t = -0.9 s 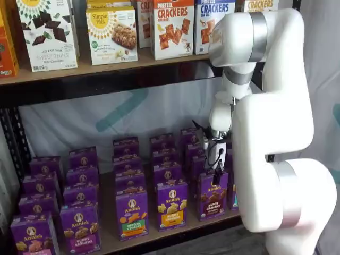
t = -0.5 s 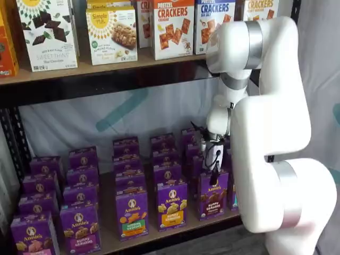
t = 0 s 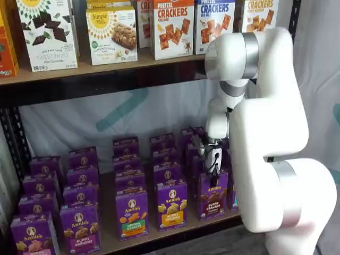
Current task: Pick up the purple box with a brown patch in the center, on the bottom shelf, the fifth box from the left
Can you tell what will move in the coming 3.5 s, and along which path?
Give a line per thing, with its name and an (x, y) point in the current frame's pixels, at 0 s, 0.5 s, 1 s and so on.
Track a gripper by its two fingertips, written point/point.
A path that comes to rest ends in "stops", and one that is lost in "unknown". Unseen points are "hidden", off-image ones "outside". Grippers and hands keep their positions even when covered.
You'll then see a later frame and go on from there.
robot gripper: (213, 188)/(209, 178) (213, 190)/(210, 181) (214, 191)/(210, 183) stops

